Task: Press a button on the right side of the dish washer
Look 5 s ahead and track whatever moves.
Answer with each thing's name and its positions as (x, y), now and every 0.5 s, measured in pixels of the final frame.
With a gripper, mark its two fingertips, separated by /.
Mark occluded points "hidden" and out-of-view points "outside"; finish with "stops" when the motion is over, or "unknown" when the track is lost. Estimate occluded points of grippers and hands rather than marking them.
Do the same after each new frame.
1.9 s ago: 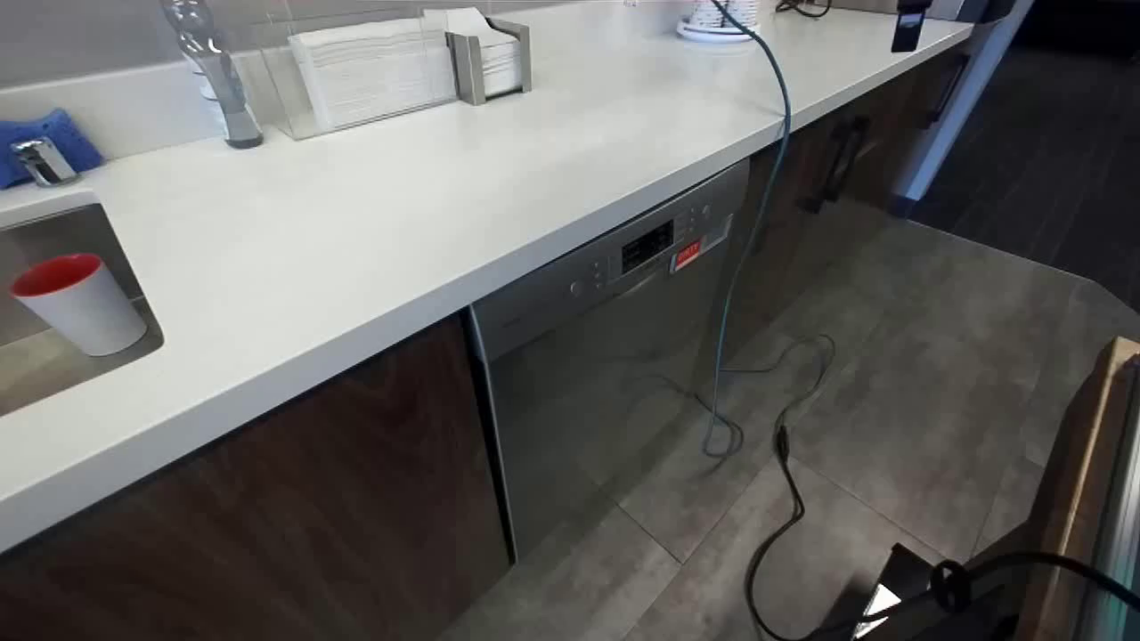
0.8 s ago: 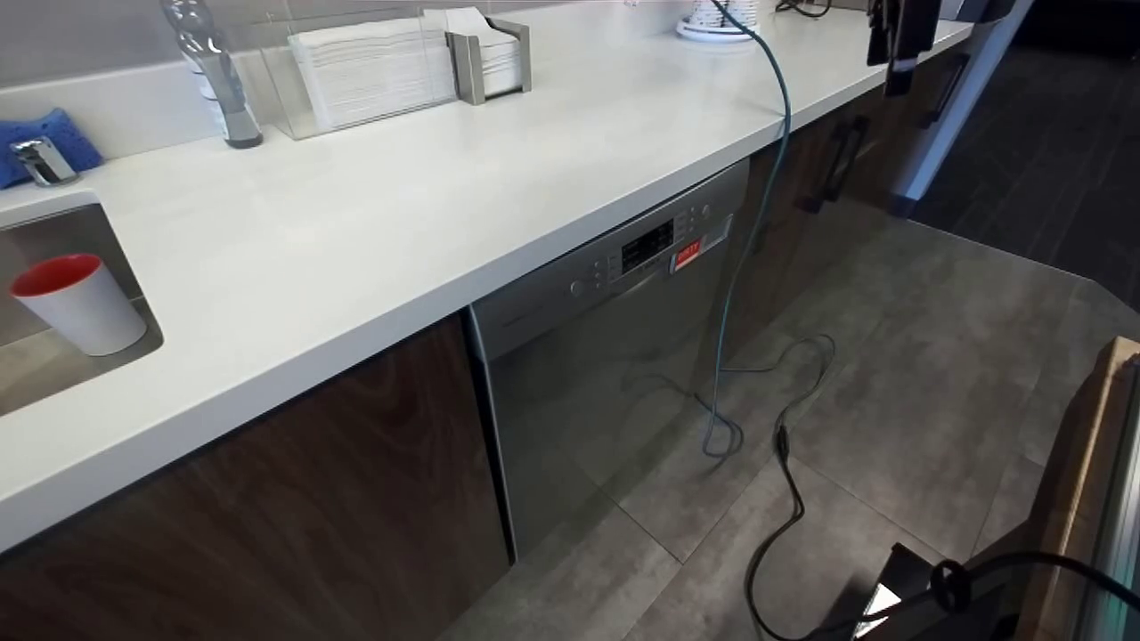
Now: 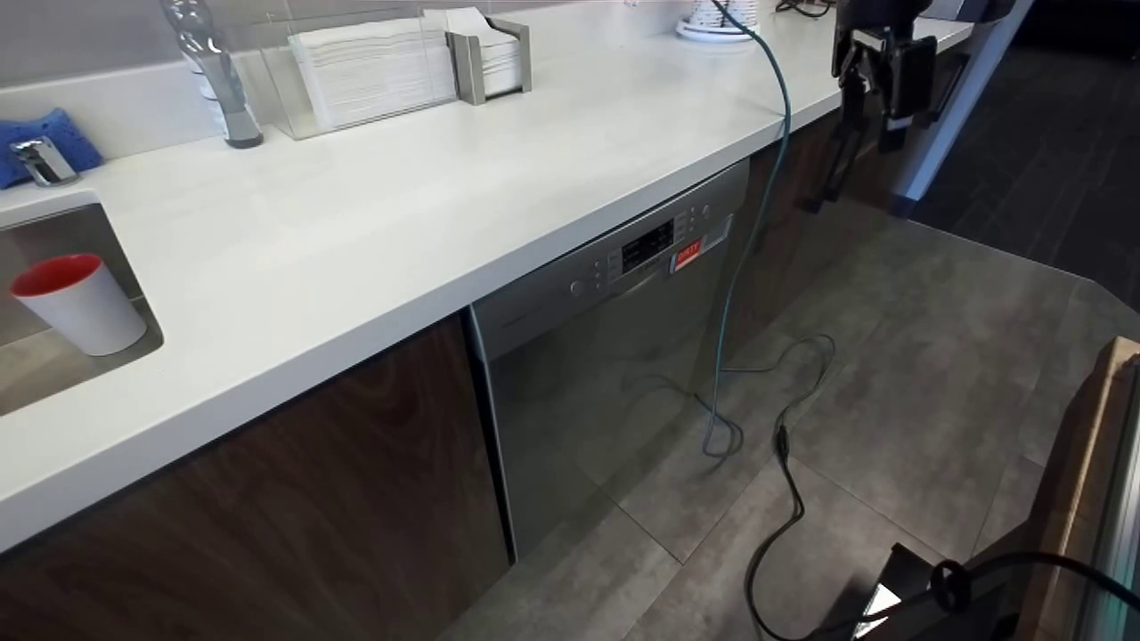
gripper: (852, 118)/(886, 147) (824, 148)/(867, 179) (795, 187)/(846, 221) (775, 193)/(824, 233) (758, 203)/(797, 246) (750, 213)/(763, 234) (740, 220)/(741, 221) (732, 217)/(733, 218) (720, 218)/(720, 218) (710, 212)/(710, 212) (707, 212)/(707, 213)

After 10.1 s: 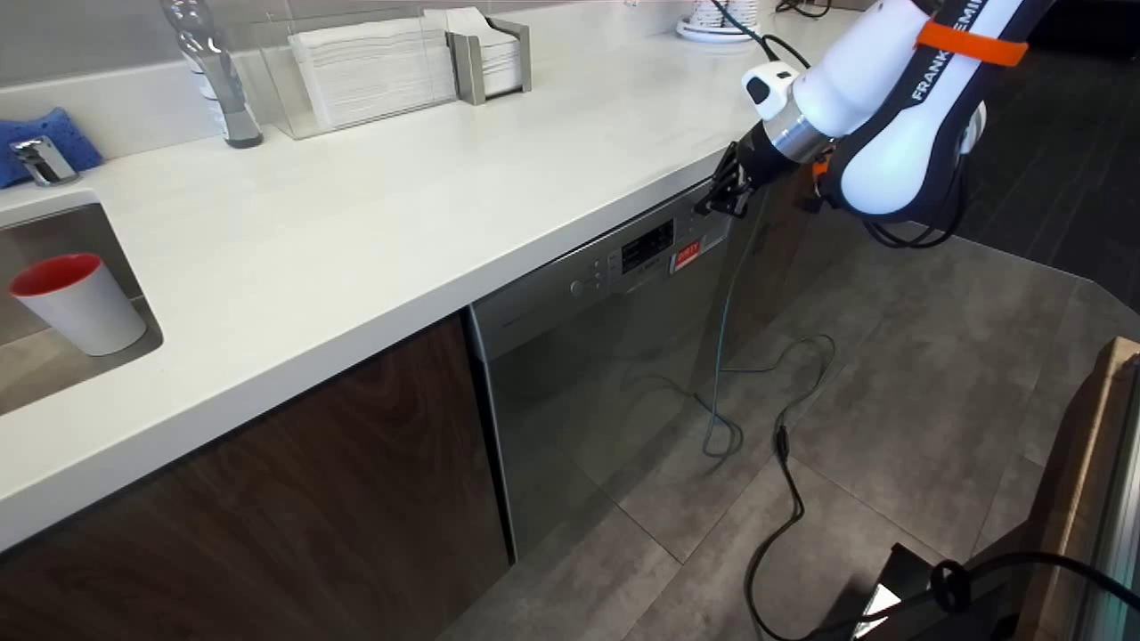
gripper: (698, 210)/(698, 211) (698, 210)/(698, 211) (697, 211)/(697, 211) (697, 211)/(697, 212) (697, 211)/(697, 212) (697, 211)/(697, 212) (697, 212)/(697, 212) (699, 211)/(699, 212) (728, 215)/(728, 218) (731, 194)/(744, 224) (734, 173)/(768, 222)

